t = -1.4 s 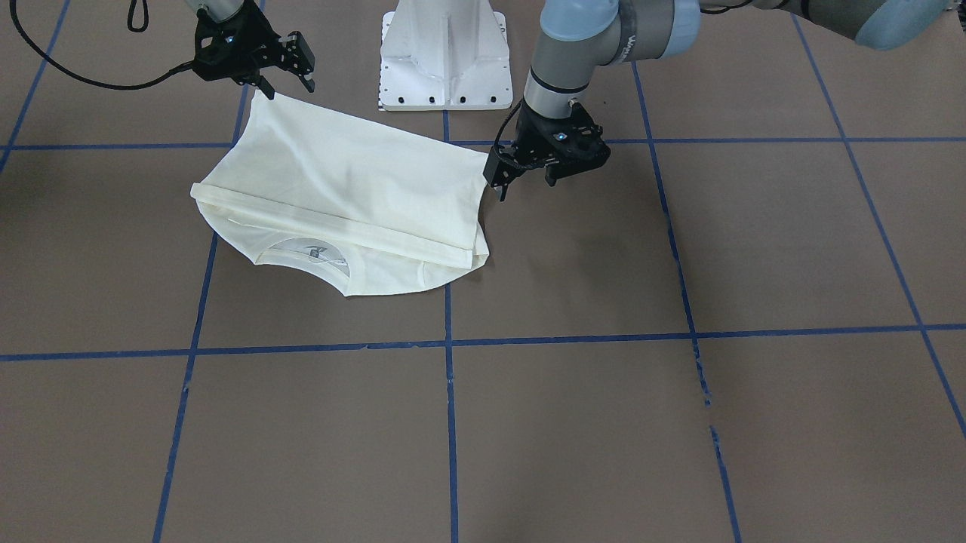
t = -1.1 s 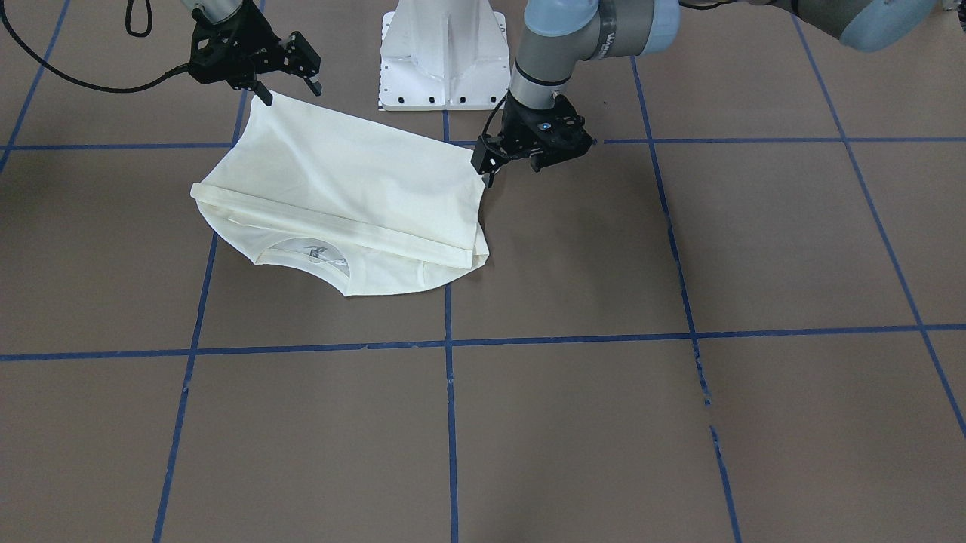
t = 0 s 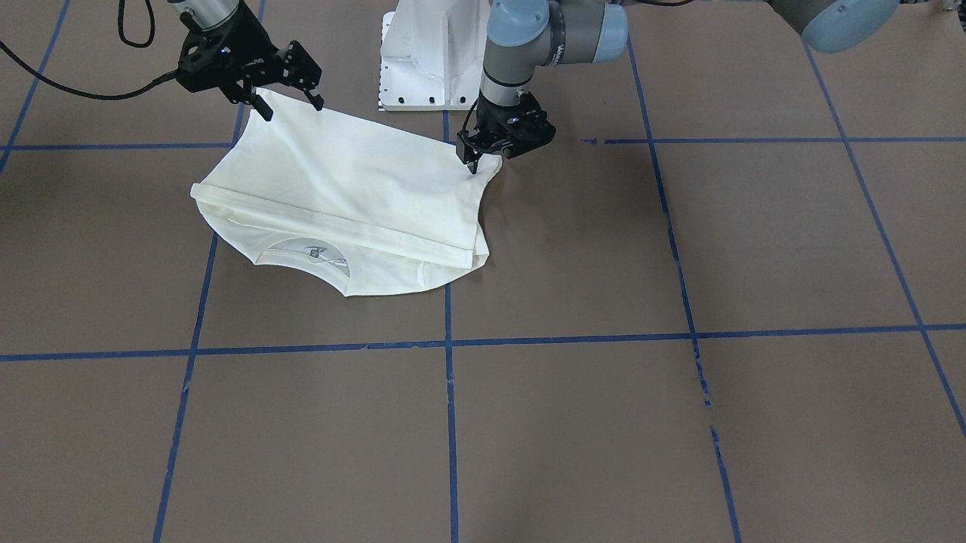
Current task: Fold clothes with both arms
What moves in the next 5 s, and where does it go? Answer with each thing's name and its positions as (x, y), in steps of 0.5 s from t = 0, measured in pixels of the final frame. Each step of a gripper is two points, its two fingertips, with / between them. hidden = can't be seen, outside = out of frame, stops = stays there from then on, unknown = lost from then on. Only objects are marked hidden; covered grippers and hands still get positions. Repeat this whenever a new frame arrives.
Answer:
white T-shirt: (349, 201) (368, 212) (386, 223) (406, 238) (430, 265) (453, 293) (463, 305) stops
robot's left gripper: (504, 166)/(473, 179) (490, 178)/(489, 178) (509, 206)/(508, 206) (565, 282)/(564, 283) (576, 383)/(575, 384) (574, 422)/(572, 423) (614, 411)/(573, 424) (637, 282)/(577, 293) (629, 235)/(569, 242) stops
robot's right gripper: (320, 111)/(274, 120) (320, 112)/(273, 121) (318, 116)/(272, 125) (315, 121)/(268, 129) (318, 125)/(271, 133) (330, 138)/(284, 145) (344, 151)/(295, 157) (405, 172)/(352, 175) (447, 195)/(397, 198) (436, 196)/(387, 197) (428, 199)/(381, 199)

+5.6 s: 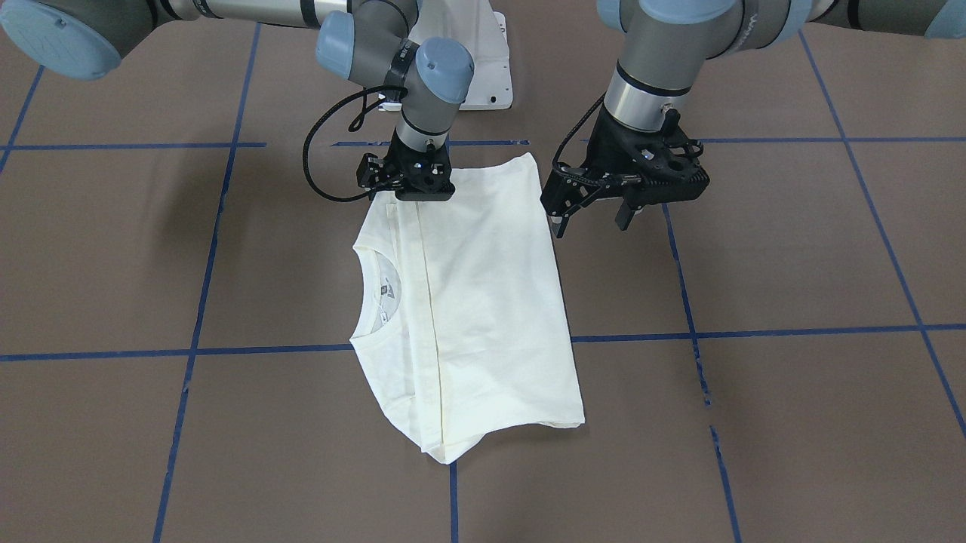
robot's left gripper: (618, 229)/(559, 235) (614, 228)/(555, 234) (609, 227)/(550, 232) (606, 225)/(548, 230) (605, 223)/(547, 229) (572, 195)/(527, 204) (539, 156)/(504, 172) (535, 152)/(505, 168) (538, 159)/(514, 173) (536, 160)/(515, 172) (528, 163)/(522, 167)
robot's right gripper: (420, 199)/(373, 199) (413, 200)/(366, 199) (404, 207)/(356, 206) (380, 220)/(331, 220) (379, 220)/(326, 222) (407, 189)/(351, 197) (408, 178)/(352, 190) stops

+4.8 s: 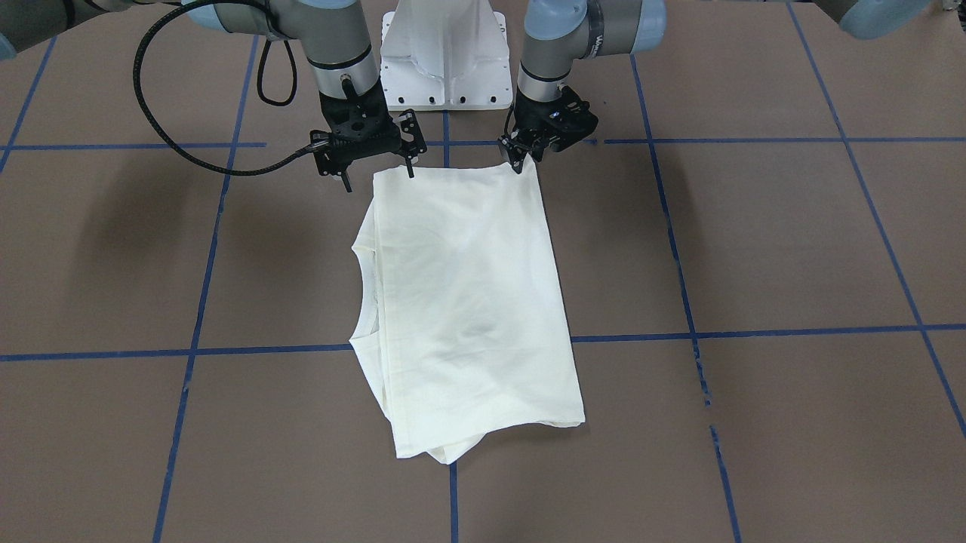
robot's right gripper: (409, 176)/(353, 190) (409, 177)/(352, 189) (416, 171)/(361, 174) (417, 164)/(369, 155) (412, 173)/(365, 161) (410, 180)/(364, 167) (421, 186)/(376, 176) (416, 188)/(371, 177) (413, 189)/(368, 177) (406, 190)/(376, 182) (395, 189)/(388, 187)

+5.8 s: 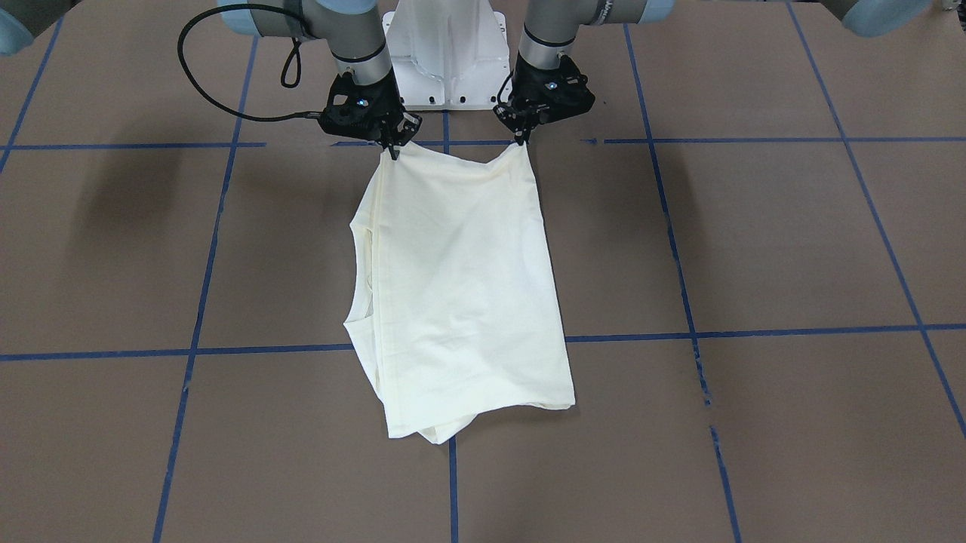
white T-shirt: (457, 290) (455, 252) (454, 236) (458, 260) (467, 287) (461, 302) (456, 302) stops
robot's left gripper: (520, 144)/(519, 144) (505, 78)/(503, 78) (509, 77)/(508, 78) (530, 175)/(529, 175) (553, 276)/(551, 276) (566, 301)/(555, 304) (584, 295)/(536, 301) (540, 265)/(499, 265) (532, 266)/(494, 265) (521, 264)/(485, 261) (507, 235)/(471, 227)
robot's right gripper: (395, 158)/(393, 157) (405, 109)/(403, 109) (409, 135)/(406, 135) (393, 224)/(390, 223) (412, 312)/(409, 311) (413, 354)/(401, 351) (395, 380)/(345, 367) (377, 377)/(317, 364) (374, 376)/(313, 363) (366, 378)/(305, 363) (363, 378)/(302, 363)

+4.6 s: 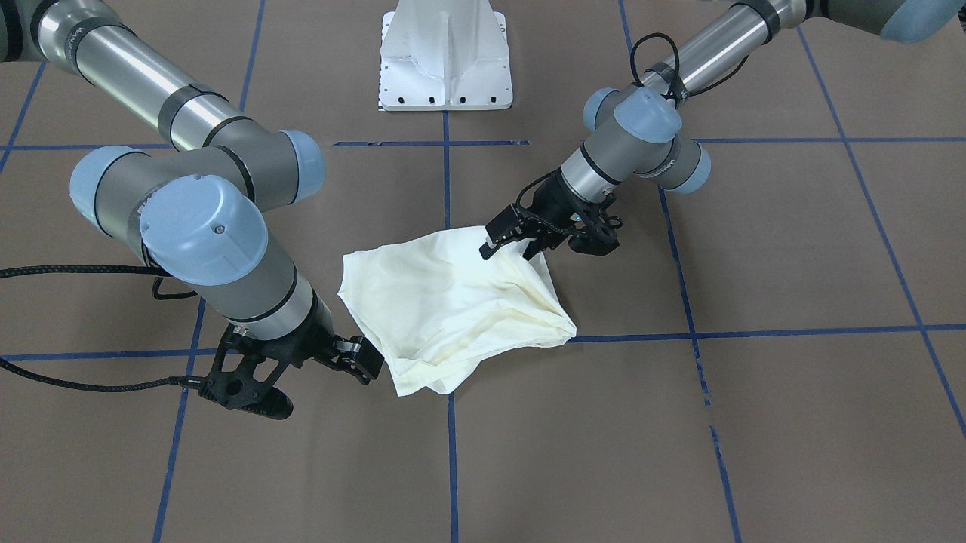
white T-shirt: (454, 302) (454, 294) (453, 286) stops
robot's left gripper: (519, 261)/(483, 258) (503, 226)/(466, 217) (488, 203)/(452, 195) (488, 178)/(448, 170) (527, 146)/(481, 138) (647, 175)/(588, 165) (921, 237)/(842, 223) outside outside outside outside
robot's right gripper: (365, 378)/(304, 363) (363, 379)/(301, 363) (363, 378)/(301, 363) (361, 379)/(300, 364) (317, 382)/(255, 370) (184, 359)/(113, 360) outside outside outside outside outside

